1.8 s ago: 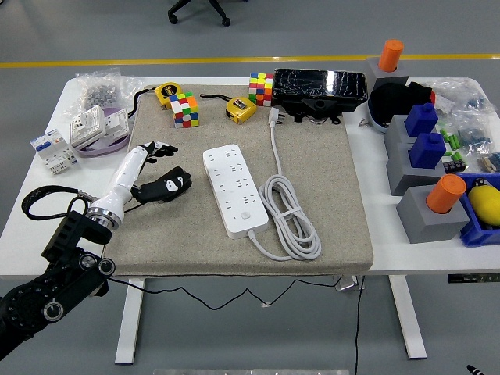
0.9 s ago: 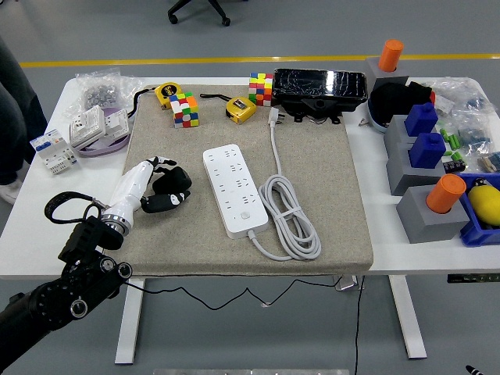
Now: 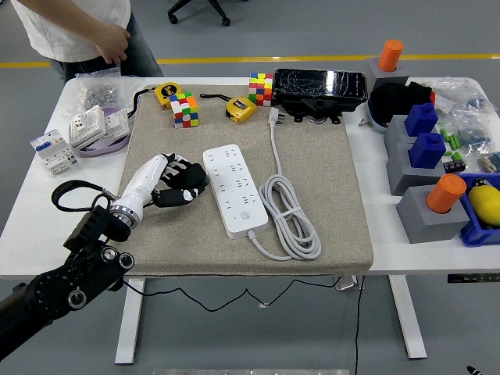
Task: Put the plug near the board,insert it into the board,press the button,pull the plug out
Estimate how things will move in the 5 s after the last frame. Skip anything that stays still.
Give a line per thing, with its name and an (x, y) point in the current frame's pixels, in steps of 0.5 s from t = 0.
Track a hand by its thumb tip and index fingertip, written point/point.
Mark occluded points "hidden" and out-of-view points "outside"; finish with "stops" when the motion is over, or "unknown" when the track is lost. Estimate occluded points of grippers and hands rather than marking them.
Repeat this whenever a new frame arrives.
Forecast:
black power adapter plug: (189, 180) (209, 181) (210, 183) (211, 186) (209, 187) (209, 188) (209, 188) (212, 189) stops
left robot hand: (203, 188)/(188, 163) (222, 192)/(209, 166) (223, 193)/(212, 166) (224, 197)/(214, 171) (220, 201)/(216, 167) (229, 185)/(214, 143) (227, 217)/(216, 173) (237, 216)/(228, 172) (241, 219)/(233, 175) (244, 222)/(238, 180) (256, 222)/(251, 182)
human hand on the left: (129, 35)/(126, 59) (200, 19)/(204, 34) (230, 112)/(237, 130) (233, 131)/(241, 154) stops

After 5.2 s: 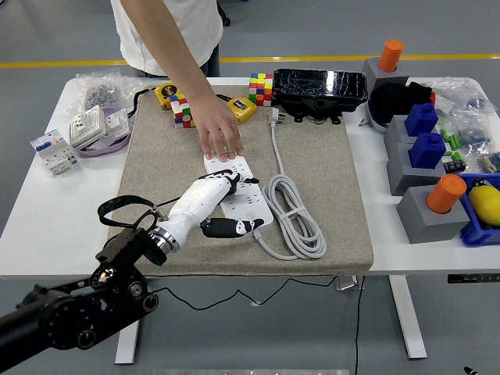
left robot hand: (262, 222)/(259, 181) (270, 219)/(266, 178) (275, 234)/(273, 199) (254, 252)/(261, 206) (242, 255)/(252, 213) (244, 256)/(252, 213) (261, 203)/(263, 175) (253, 187)/(249, 160) (253, 225)/(250, 182) (251, 251)/(250, 204) (248, 261)/(251, 215)

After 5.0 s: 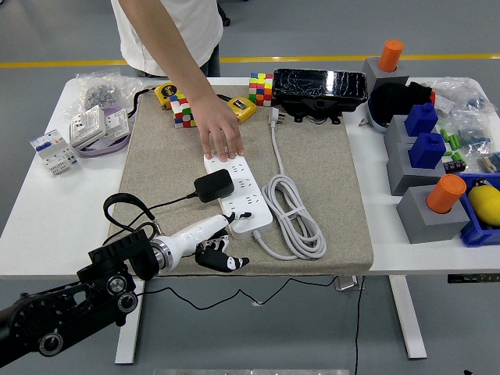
black power adapter plug: (214, 186) (214, 186) (214, 186) (214, 186) (214, 186) (215, 185) (215, 175) (177, 173) (175, 189) stops
left robot hand: (248, 261)/(251, 215) (246, 262)/(249, 216) (255, 186)/(254, 163) (243, 186)/(238, 157) (235, 198)/(221, 155) (227, 195)/(216, 169) (228, 185)/(216, 159) (191, 182)/(177, 157) (189, 198)/(175, 172) (194, 166)/(168, 127) (164, 130)/(151, 116)
human hand on the left: (234, 131)/(242, 154) (234, 131)/(241, 154) (235, 131)/(243, 154) (234, 131)/(242, 154) (235, 131)/(243, 154) (235, 131)/(243, 154) (235, 131)/(242, 154) (207, 58)/(204, 73) (43, 2)/(39, 9) (21, 42)/(16, 52) outside

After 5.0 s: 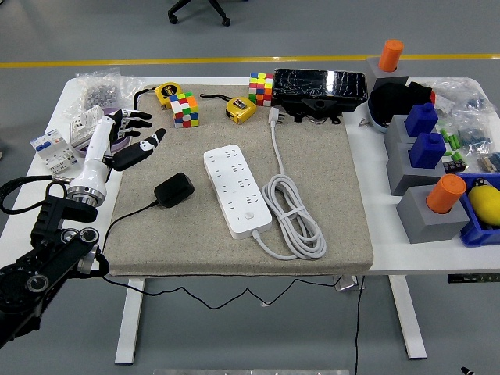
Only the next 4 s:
left robot hand: (164, 130)/(151, 116) (151, 129)/(139, 118) (146, 127)/(134, 117) (145, 126)/(133, 115) (145, 125)/(133, 114) (144, 124)/(132, 113) (142, 125)/(131, 114) stops

